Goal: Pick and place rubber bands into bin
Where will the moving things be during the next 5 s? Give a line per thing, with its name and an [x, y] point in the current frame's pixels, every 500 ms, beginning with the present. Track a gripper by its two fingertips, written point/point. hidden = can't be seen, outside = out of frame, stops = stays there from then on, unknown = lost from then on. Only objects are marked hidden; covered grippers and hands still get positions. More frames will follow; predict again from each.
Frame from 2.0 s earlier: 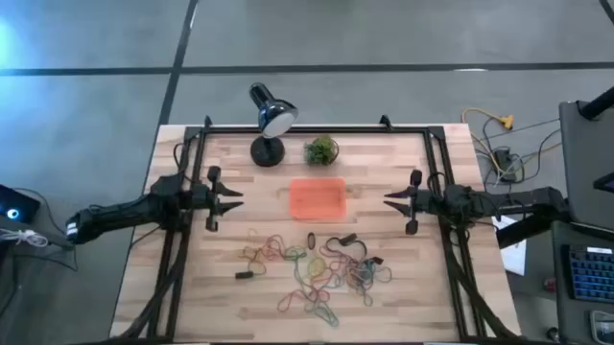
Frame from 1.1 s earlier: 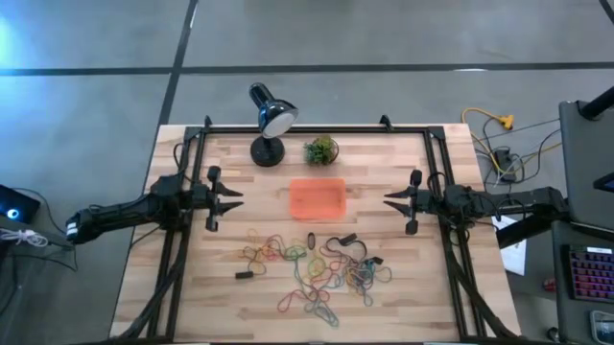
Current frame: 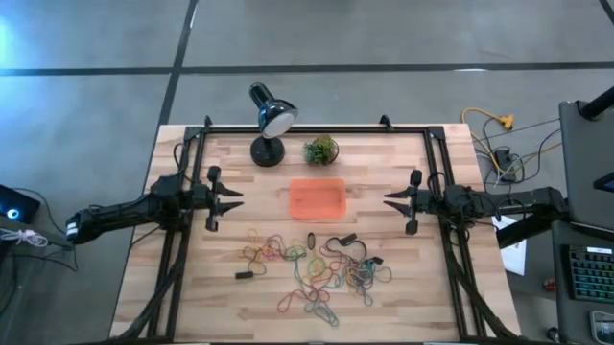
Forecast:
robot's left gripper: [246, 198]/[245, 203] [246, 198]/[245, 203] [246, 198]/[245, 203] [239, 189]/[239, 194] [236, 189]/[235, 195] [244, 198]/[243, 203] [250, 198]/[249, 203] [238, 205]/[235, 211] [234, 197]/[231, 203] [253, 227]/[249, 232] [259, 264]/[255, 270]
robot's right gripper: [383, 201]/[384, 197] [383, 201]/[384, 197] [383, 201]/[384, 197] [384, 198]/[385, 194] [384, 198]/[385, 194] [386, 195]/[387, 191] [387, 199]/[387, 195] [389, 199]/[388, 194] [373, 208]/[372, 203] [361, 232]/[359, 227] [357, 251]/[356, 247]

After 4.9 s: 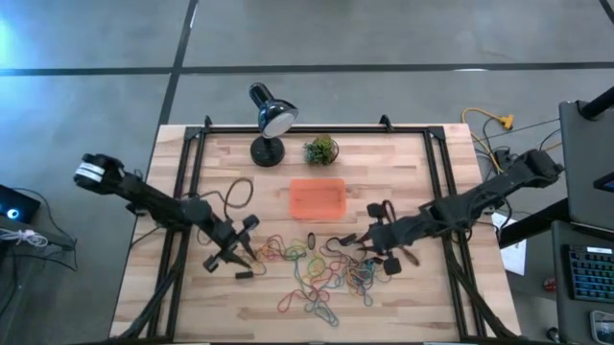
robot's left gripper: [259, 263]/[254, 268] [261, 257]/[257, 263] [284, 238]/[284, 244] [288, 247]/[289, 251] [274, 257]/[274, 263] [251, 269]/[252, 275] [245, 275]/[246, 281] [247, 273]/[247, 278] [246, 273]/[246, 279] [244, 270]/[245, 275] [243, 268]/[243, 268]
robot's right gripper: [357, 249]/[355, 245] [359, 249]/[358, 245] [361, 245]/[361, 241] [367, 249]/[367, 244] stops

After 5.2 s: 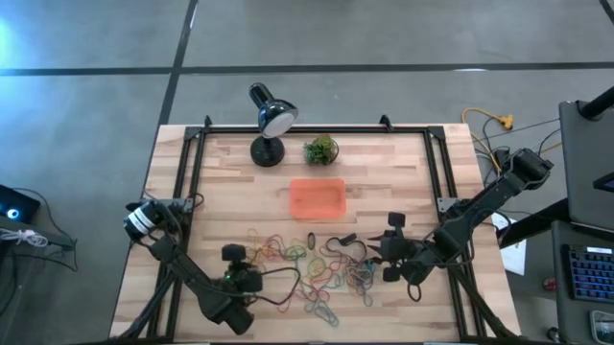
robot's left gripper: [251, 261]/[251, 261] [293, 211]/[293, 211] [314, 184]/[314, 184] [315, 184]/[315, 188] [318, 192]/[319, 197] [307, 204]/[307, 209] [285, 248]/[286, 253] [284, 245]/[285, 249] stops

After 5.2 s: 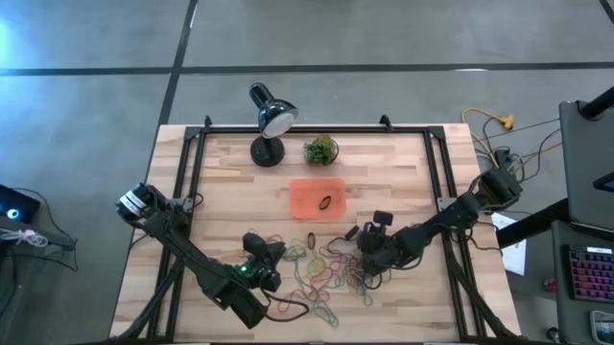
long black rubber band: [347, 249] [347, 245] [347, 241] [347, 237] [329, 207] [325, 200] stops
robot's left gripper: [285, 242]/[285, 246] [285, 242]/[285, 246] [284, 242]/[285, 246] [284, 242]/[285, 246] [284, 242]/[285, 246] [284, 242]/[285, 246] [284, 242]/[284, 246] [279, 249]/[279, 253] [257, 242]/[257, 246] [257, 247]/[258, 251] [259, 247]/[260, 251]
robot's right gripper: [363, 238]/[364, 234] [364, 237]/[364, 237] [357, 241]/[357, 241] [336, 221]/[336, 221] [326, 180]/[326, 180] [326, 184]/[326, 184] [323, 195]/[324, 189] [325, 209]/[325, 200] [339, 254]/[337, 246] [339, 272]/[337, 265] [339, 271]/[338, 266]

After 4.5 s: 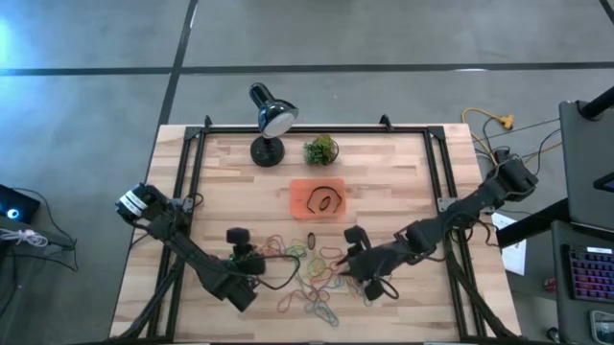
thin dark rubber band: hidden hidden hidden hidden hidden hidden [299, 246] [297, 244] [305, 246] [309, 218] [316, 196]
yellow rubber band: [250, 246] [250, 246] hidden hidden hidden hidden [302, 252] [298, 246] [299, 243] hidden hidden
robot's left gripper: [257, 247]/[258, 251] [259, 247]/[260, 251] [258, 245]/[258, 250] [260, 246]/[260, 247] [274, 244]/[274, 244] [300, 243]/[300, 244] [306, 249]/[306, 250] [306, 259]/[306, 260] [304, 244]/[304, 245] [310, 206]/[310, 206] [316, 185]/[316, 185]

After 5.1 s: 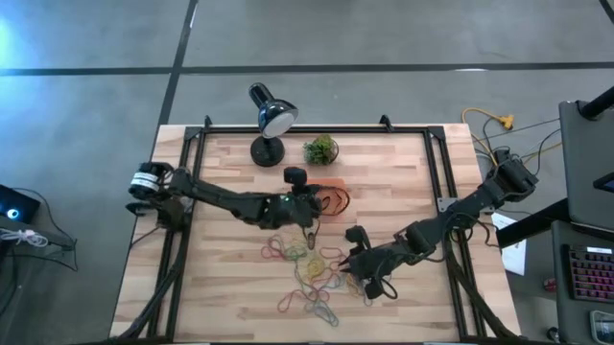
yellow rubber band: hidden [286, 220] [277, 231] stops
robot's left gripper: [317, 183]/[317, 184] [316, 188]/[316, 188] [314, 178]/[314, 179] [311, 175]/[311, 175] [312, 176]/[313, 179] [311, 190]/[312, 194] [301, 239]/[301, 243] [293, 260]/[292, 264] stops
robot's right gripper: [341, 270]/[340, 266] [341, 270]/[340, 266] [341, 270]/[340, 266] [341, 270]/[340, 266] [341, 270]/[340, 266] [357, 252]/[357, 248] [358, 235]/[357, 232] [357, 228]/[357, 226] [356, 234]/[355, 229] stops

